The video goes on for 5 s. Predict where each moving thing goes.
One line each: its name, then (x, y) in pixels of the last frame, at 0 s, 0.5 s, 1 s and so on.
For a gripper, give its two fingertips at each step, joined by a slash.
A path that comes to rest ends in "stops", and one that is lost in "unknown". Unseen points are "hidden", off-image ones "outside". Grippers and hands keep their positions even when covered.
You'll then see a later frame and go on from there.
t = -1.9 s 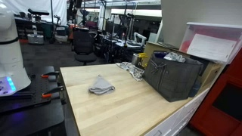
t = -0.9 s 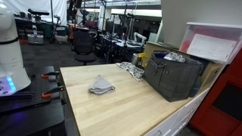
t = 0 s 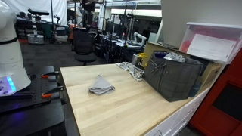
grey cloth: (101, 86) (101, 86) (101, 86) (101, 86) (101, 86) (101, 86) (101, 86) (101, 86) (104, 90) (105, 92) (107, 95)
gripper: (88, 30)/(85, 27) (100, 51)/(98, 49) (101, 70)/(102, 66) (106, 80)/(107, 75) (111, 88)/(112, 82) (112, 91)/(111, 85) (109, 87)/(109, 86) (108, 84)/(108, 84) (112, 91)/(112, 91) (113, 97)/(113, 97) (115, 85)/(115, 84)

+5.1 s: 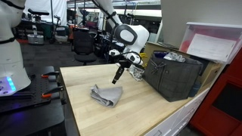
grey cloth: (107, 95) (107, 95) (107, 95) (107, 95) (107, 95) (107, 95) (107, 95) (107, 95) (108, 95) (108, 94) (113, 94)
gripper: (114, 83)/(115, 81) (101, 84)/(106, 81) (88, 87)/(95, 84) (95, 89)/(98, 88) (94, 88)/(95, 88) (90, 89)/(95, 86) (89, 90)/(96, 86) (90, 91)/(93, 89) (97, 86)/(97, 86) (108, 81)/(109, 81) (130, 74)/(130, 74)

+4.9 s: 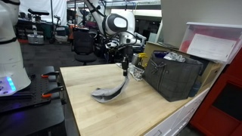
grey cloth: (110, 93) (121, 99) (121, 99) (121, 99) (121, 99) (121, 99) (121, 99) (121, 99) (119, 98) (117, 97) (115, 95)
gripper: (125, 76)/(125, 75) (138, 73)/(138, 72) (131, 76)/(131, 75) (111, 85)/(114, 81) (102, 85)/(106, 80) (99, 87)/(102, 81) (106, 92)/(106, 85) (106, 95)/(106, 92) (105, 93)/(105, 92) (102, 90)/(102, 89) (102, 85)/(102, 85)

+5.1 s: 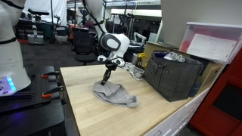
grey cloth: (115, 95) (114, 95) (114, 96) (114, 96) (114, 96) (114, 96) (114, 95) (112, 93) (106, 87) stops
gripper: (103, 85)/(103, 84) (103, 84)/(103, 84) (100, 86)/(100, 84) (95, 86)/(97, 81) (94, 88)/(96, 83) (95, 90)/(96, 87) (97, 87)/(97, 87) (101, 75)/(101, 75) (96, 61)/(96, 60) (94, 57)/(93, 55) (100, 64)/(101, 60)

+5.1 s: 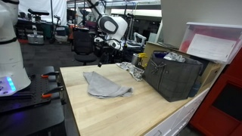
gripper: (100, 67)/(101, 63) (90, 77)/(95, 73) (84, 88)/(90, 83) (84, 91)/(90, 85) (86, 92)/(92, 86) (86, 96)/(92, 91) (90, 93)/(91, 92) (90, 92)/(91, 92) (90, 91)/(91, 90) (90, 91)/(93, 88) (90, 90)/(92, 88)

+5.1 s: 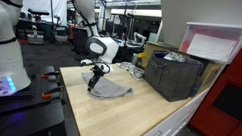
gripper: (89, 91)/(92, 88) (87, 92)/(90, 89) (89, 91)/(89, 91) (90, 89)/(90, 89) (94, 83)/(95, 82) (91, 89)/(95, 86) (86, 93)/(93, 89) (87, 94)/(90, 92) (90, 92)/(90, 91) (96, 85)/(96, 85) (104, 70)/(104, 70)

